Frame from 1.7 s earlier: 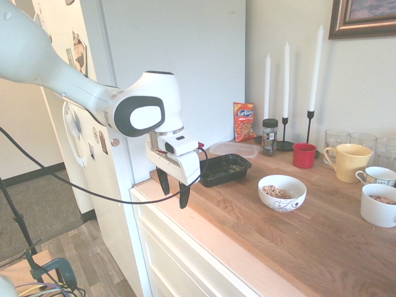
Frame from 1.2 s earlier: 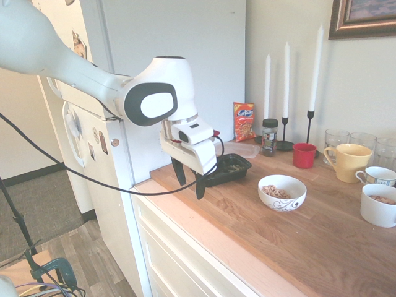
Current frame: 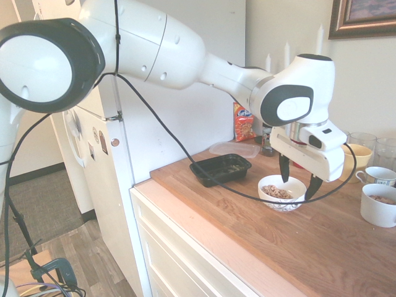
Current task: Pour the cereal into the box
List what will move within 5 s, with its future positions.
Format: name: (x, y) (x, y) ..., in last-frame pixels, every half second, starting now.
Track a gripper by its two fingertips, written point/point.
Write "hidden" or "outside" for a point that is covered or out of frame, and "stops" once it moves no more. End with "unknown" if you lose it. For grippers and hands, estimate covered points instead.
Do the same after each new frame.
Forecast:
white patterned bowl: (282, 193) (282, 193) (282, 193) (281, 191) (278, 187) (275, 182) (263, 161) (246, 154) (243, 149) (244, 144) (242, 145)
cereal pieces: (276, 193) (276, 193) (276, 193) (275, 191) (273, 186) (271, 182) hidden hidden hidden hidden hidden
robot gripper: (285, 182)/(306, 200) (285, 190)/(302, 207) (284, 199)/(297, 214) (284, 201)/(294, 215) (286, 195)/(292, 206) (287, 188)/(291, 198) (277, 163)/(282, 173) (256, 149)/(262, 157) (249, 141)/(257, 145) (246, 133)/(256, 133) (242, 133)/(252, 132)

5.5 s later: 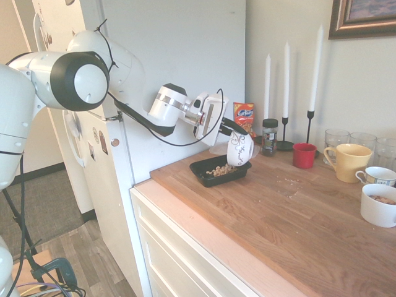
white patterned bowl: (240, 148) (239, 148) (237, 147) (238, 142) (239, 138) (243, 135) (251, 132) (259, 135) (265, 166) (264, 166) (279, 187)
robot gripper: (238, 136)/(247, 134) (235, 135)/(244, 132) (231, 134)/(241, 131) (231, 129)/(240, 124) (231, 126)/(239, 119) (238, 123)/(246, 118) (250, 119)/(260, 118) (264, 124)/(274, 128) (279, 163)/(286, 174) (275, 178)/(277, 188) (291, 197)/(294, 209)

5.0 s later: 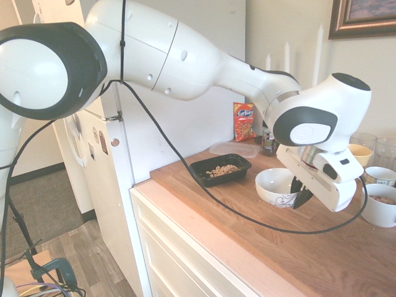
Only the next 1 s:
white patterned bowl: (279, 187) (279, 196) (280, 200)
robot gripper: (291, 197)/(294, 209) (290, 205)/(294, 216) (290, 209)/(293, 220)

